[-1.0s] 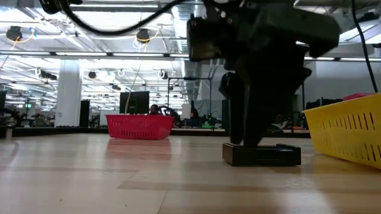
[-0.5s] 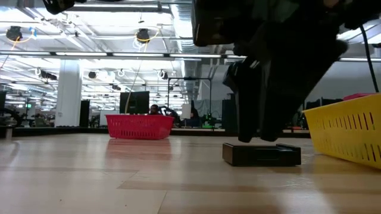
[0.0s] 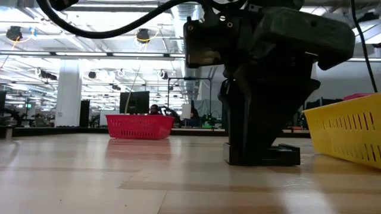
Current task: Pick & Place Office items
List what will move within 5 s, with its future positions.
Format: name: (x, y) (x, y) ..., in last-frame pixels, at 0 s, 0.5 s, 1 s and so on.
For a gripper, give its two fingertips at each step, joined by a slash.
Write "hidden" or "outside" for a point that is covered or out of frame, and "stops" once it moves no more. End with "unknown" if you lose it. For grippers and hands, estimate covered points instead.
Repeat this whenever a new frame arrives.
black rectangular box: (262, 155) (251, 153) (166, 65) (152, 86) (139, 108) hidden hidden hidden hidden hidden hidden
robot's left gripper: outside outside outside (91, 2)/outside (93, 1)/outside (94, 1)/outside (100, 36)/(100, 29) (116, 69)/(115, 64) (98, 67)/(96, 62) (101, 81)/(100, 77) (99, 100)/(99, 96)
robot's right gripper: (253, 176)/(239, 166) (235, 163)/(232, 160) (153, 63)/(162, 73) (143, 81)/(150, 89) (132, 96)/(139, 103) (128, 97)/(136, 105) (141, 64)/(150, 77) (157, 21)/(166, 35) (165, 2)/(174, 18) outside (245, 18)/(247, 37)

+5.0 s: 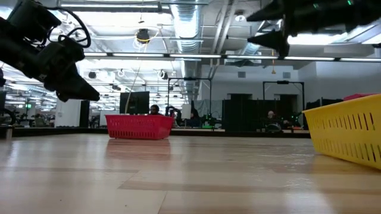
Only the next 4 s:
robot's right gripper: (245, 18)/(247, 37) (289, 26)/(279, 49) (308, 41)/(294, 58) stops

